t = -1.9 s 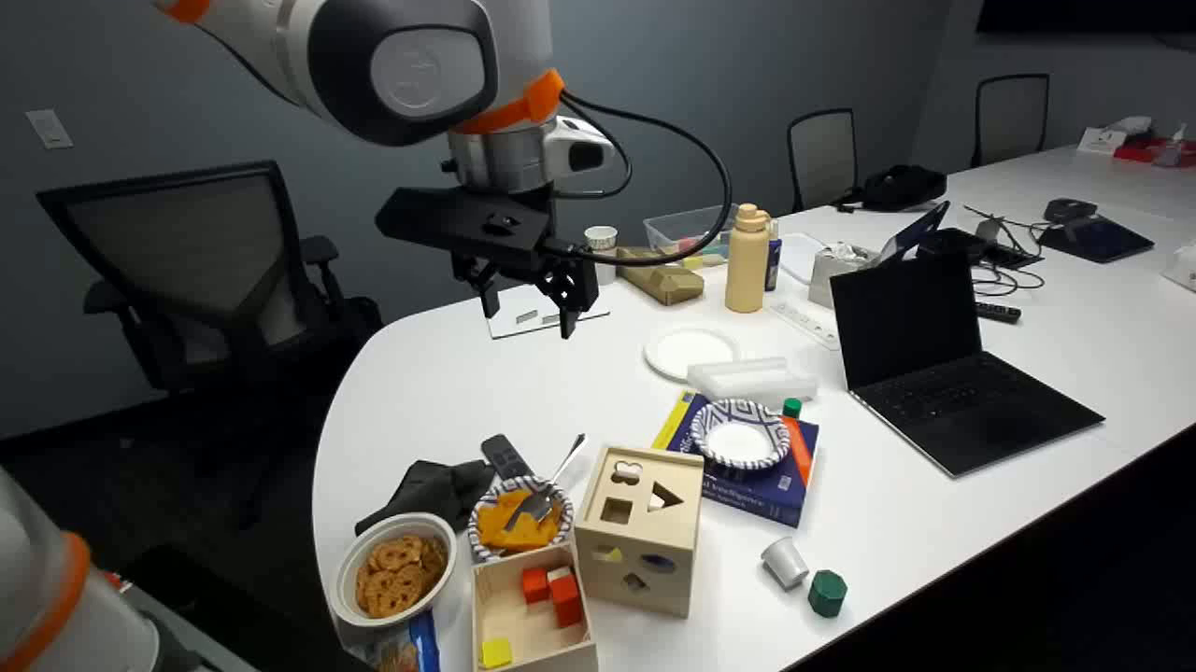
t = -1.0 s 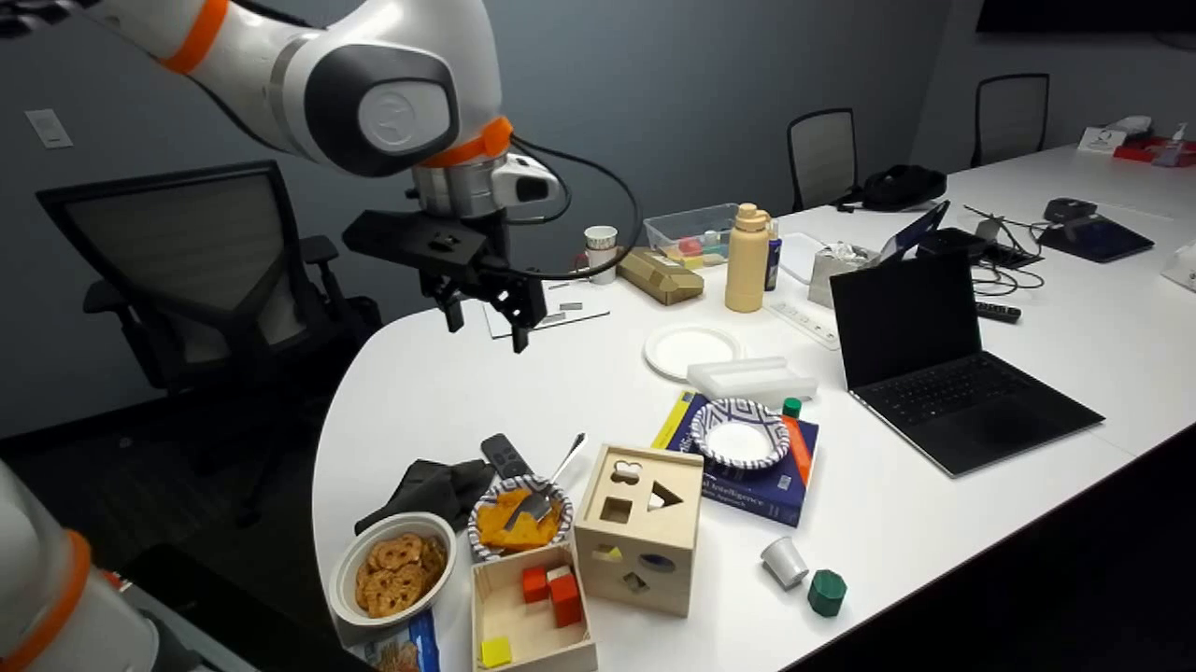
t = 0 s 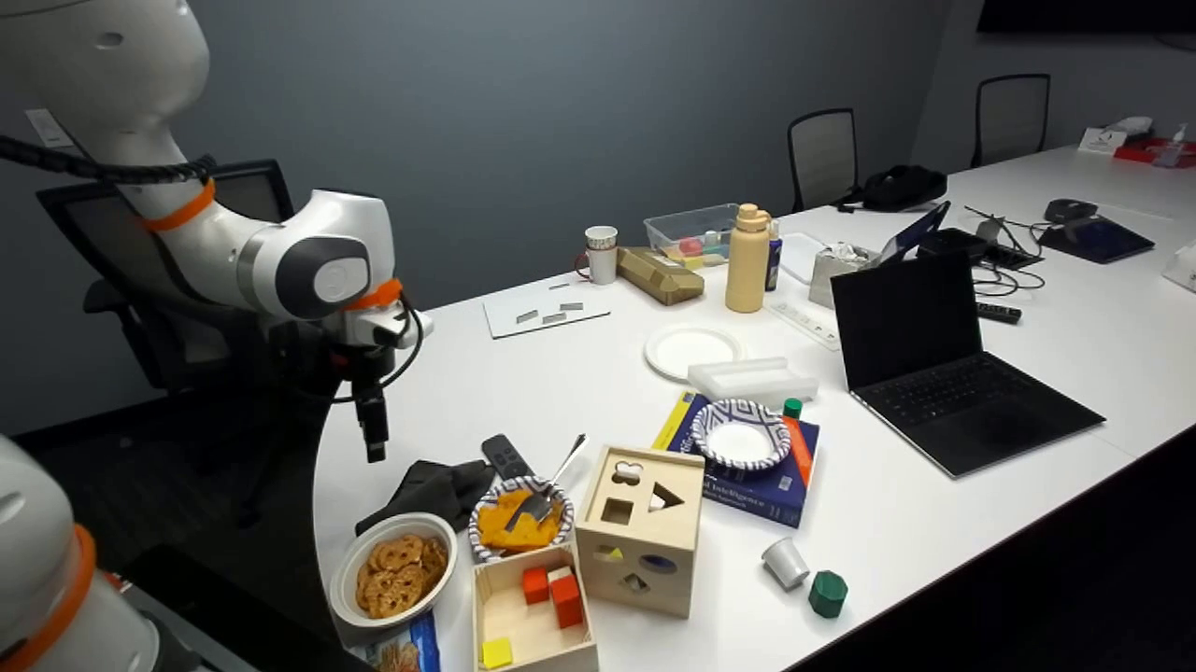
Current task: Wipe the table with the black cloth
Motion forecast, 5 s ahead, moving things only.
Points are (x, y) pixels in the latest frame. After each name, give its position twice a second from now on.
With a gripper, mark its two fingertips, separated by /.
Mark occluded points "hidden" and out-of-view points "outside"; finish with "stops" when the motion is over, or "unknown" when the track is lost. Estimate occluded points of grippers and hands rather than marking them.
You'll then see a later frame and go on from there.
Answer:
black cloth: (428, 495) (428, 495) (428, 495) (428, 495) (428, 495) (429, 479) (458, 424) (525, 403) (553, 420) (558, 436) (567, 435)
gripper: (377, 458)/(367, 426) (403, 481)/(401, 449) (425, 494)/(423, 463) (430, 505)/(428, 477) (435, 503)/(434, 493) (437, 479)/(437, 477) (463, 406)/(462, 405) (528, 380)/(527, 378) (555, 407)/(555, 406) (563, 441)/(562, 439) (574, 440)/(574, 439)

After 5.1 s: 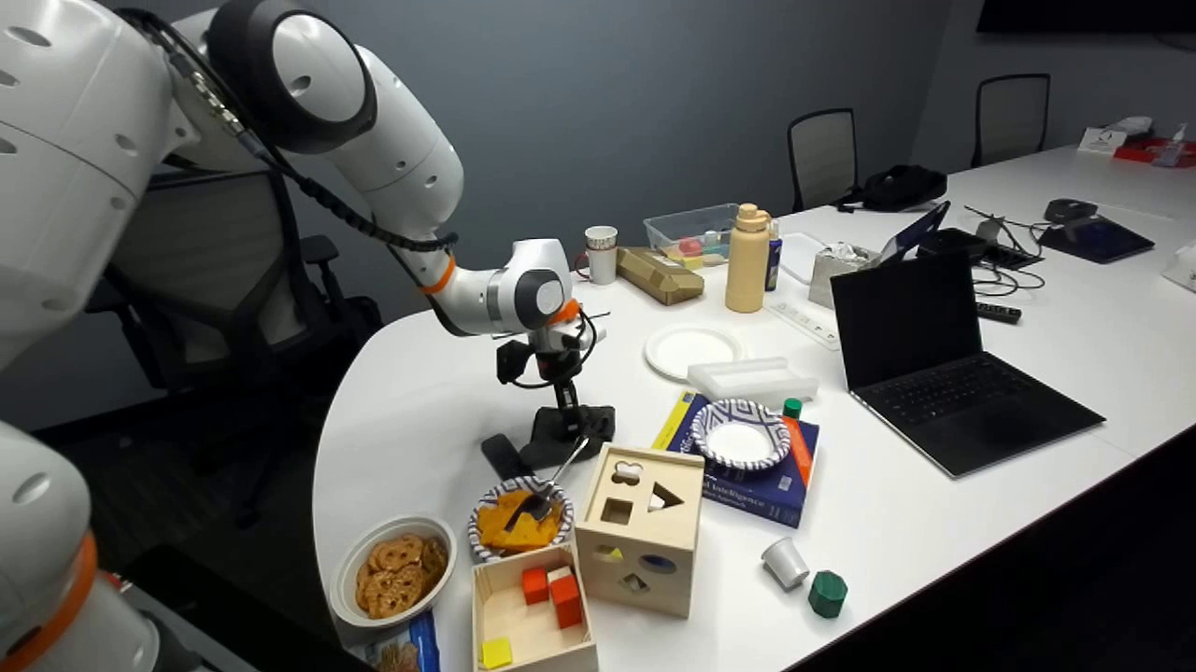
black cloth: (568, 435) (563, 402) (549, 411) (535, 424) (521, 437) (541, 445) (555, 437) (566, 420) (564, 416) (554, 418) (544, 419)
gripper: (575, 439)/(574, 438) (571, 403)/(570, 401) (536, 393)/(535, 391) (523, 418)/(523, 416) (530, 441)/(529, 440) (546, 456)/(547, 454) (562, 451)/(562, 450) (580, 428)/(580, 427) (560, 405)/(559, 403) (545, 401)/(545, 400) (546, 415)/(545, 414)

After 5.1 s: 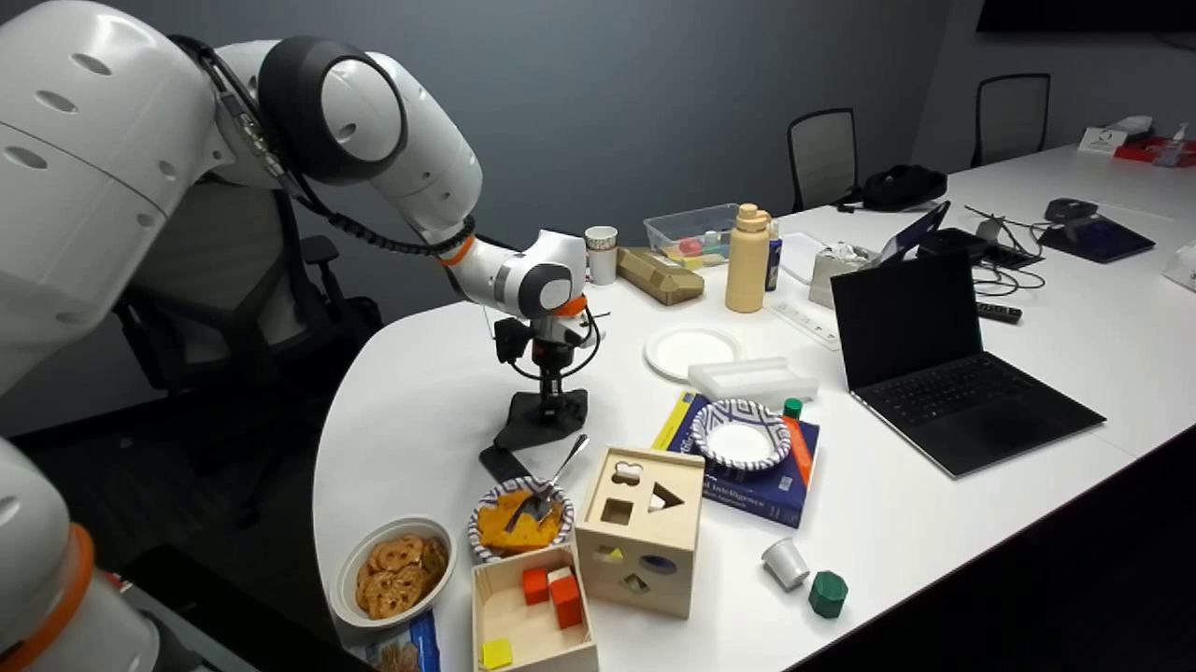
black cloth: (542, 420) (557, 433) (568, 431) (565, 412) (552, 403) (544, 412) (539, 427) (521, 415) (436, 415) (394, 446) (385, 473)
gripper: (548, 423)/(548, 421) (564, 442)/(564, 440) (575, 441)/(575, 439) (576, 418)/(576, 417) (556, 406)/(556, 404) (550, 410)/(550, 408) (541, 436)/(541, 434) (527, 410)/(527, 409) (438, 389)/(437, 387) (404, 436)/(404, 434) (395, 469)/(395, 467)

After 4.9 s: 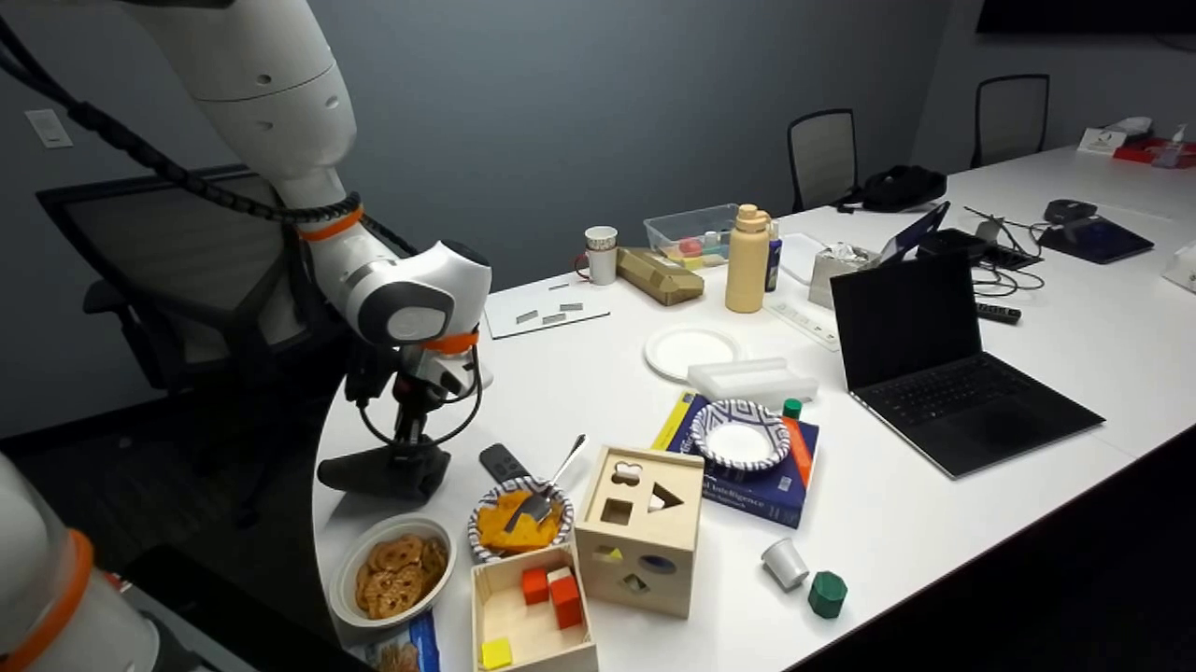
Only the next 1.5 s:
black cloth: (385, 472) (383, 481) (382, 491) (381, 498)
gripper: (397, 466)/(397, 464) (395, 479)/(395, 477) (398, 477)/(396, 456) (405, 459)/(395, 426)

